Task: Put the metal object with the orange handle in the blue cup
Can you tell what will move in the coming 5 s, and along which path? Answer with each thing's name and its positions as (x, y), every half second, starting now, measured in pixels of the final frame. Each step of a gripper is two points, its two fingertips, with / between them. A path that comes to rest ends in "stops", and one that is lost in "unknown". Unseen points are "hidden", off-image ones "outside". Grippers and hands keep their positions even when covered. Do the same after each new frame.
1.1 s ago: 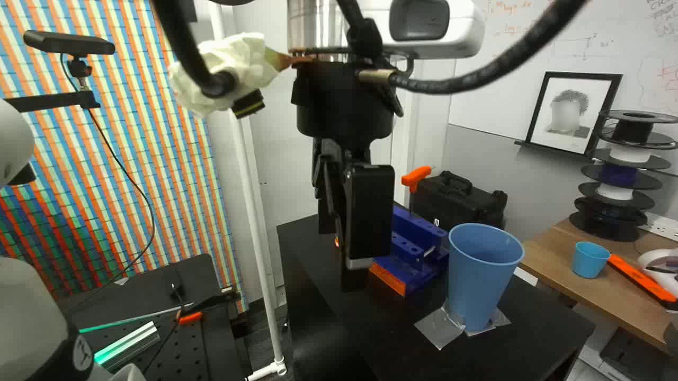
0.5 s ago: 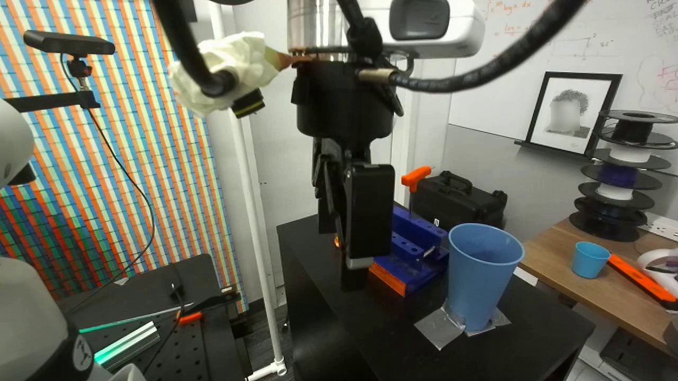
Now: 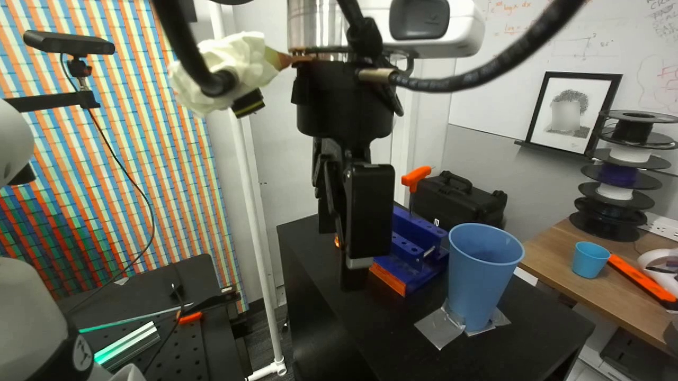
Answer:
orange-handled hex key: (414, 190) (414, 190) (414, 190) (414, 190) (414, 190) (414, 192) (416, 192) (424, 182) (435, 157) (455, 135) (469, 167)
blue and orange tool rack: (391, 246) (391, 246) (391, 246) (391, 246) (391, 246) (391, 246) (396, 248) (404, 249) (413, 247) stops
gripper: (352, 288)/(328, 237) (397, 250)/(364, 211) (466, 164)/(423, 146) (451, 150)/(418, 131) (437, 180)/(407, 160) (429, 195)/(406, 179) (424, 198)/(417, 194) (434, 186)/(426, 183) (446, 149)/(437, 147) (469, 121)/(459, 119) (487, 154)/(476, 151)

